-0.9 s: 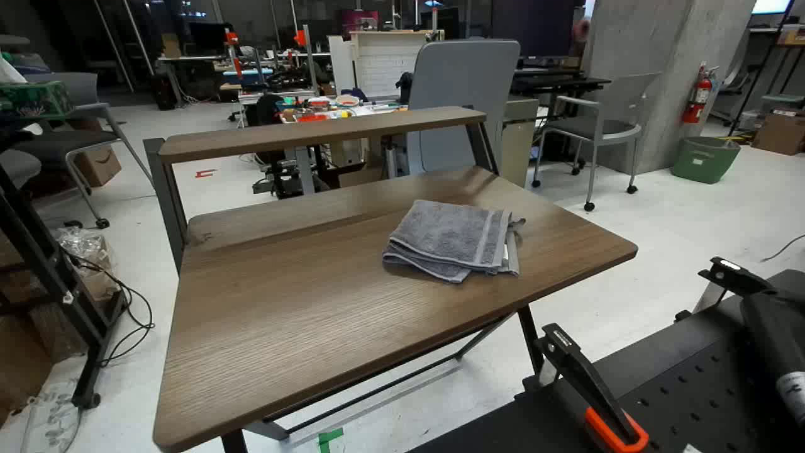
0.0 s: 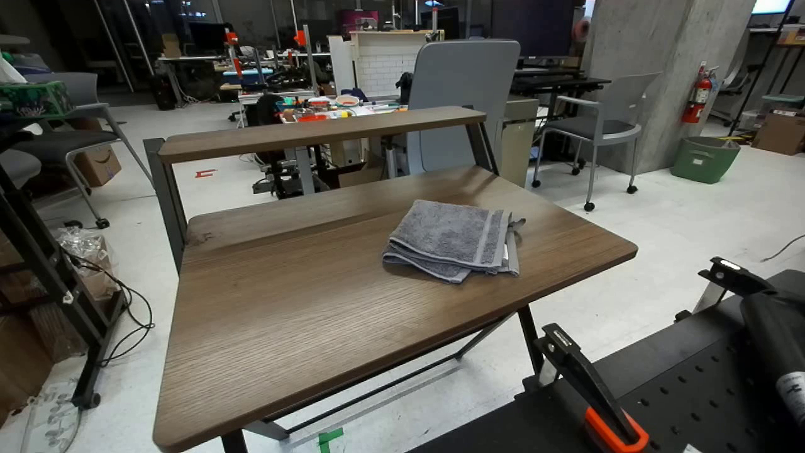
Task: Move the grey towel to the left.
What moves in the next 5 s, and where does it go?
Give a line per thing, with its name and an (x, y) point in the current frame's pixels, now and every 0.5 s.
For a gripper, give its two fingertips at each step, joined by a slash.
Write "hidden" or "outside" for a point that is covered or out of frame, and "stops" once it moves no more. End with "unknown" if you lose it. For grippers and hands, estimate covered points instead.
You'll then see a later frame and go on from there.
grey towel: (453, 240) (453, 240) (453, 240) (453, 240) (453, 240) (453, 240) (453, 240) (453, 240) (449, 241) (443, 242) (427, 247)
robot gripper: outside outside outside outside outside (454, 84)/(533, 83) (464, 144)/(538, 143) (481, 197)/(551, 195) (470, 220)/(536, 219) (444, 230)/(506, 233) (414, 242)/(474, 248)

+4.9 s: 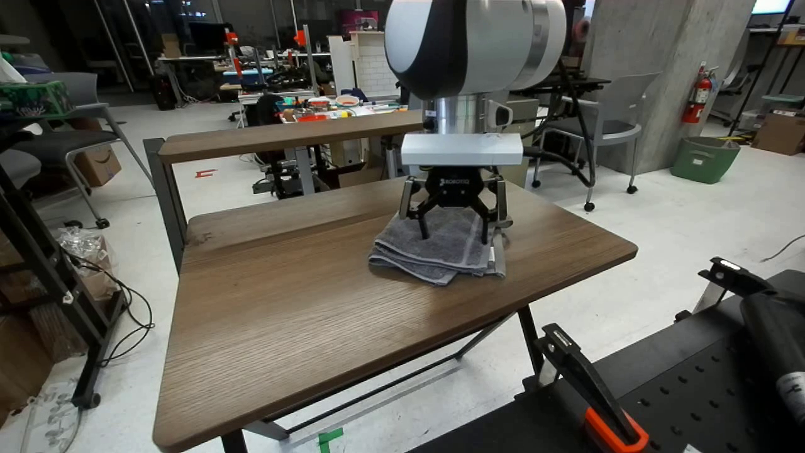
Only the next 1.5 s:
grey towel: (439, 243) (394, 260) (350, 277) (314, 291)
robot gripper: (425, 238)/(484, 244) (382, 254)/(444, 258) (339, 270)/(404, 271) (304, 283)/(372, 282)

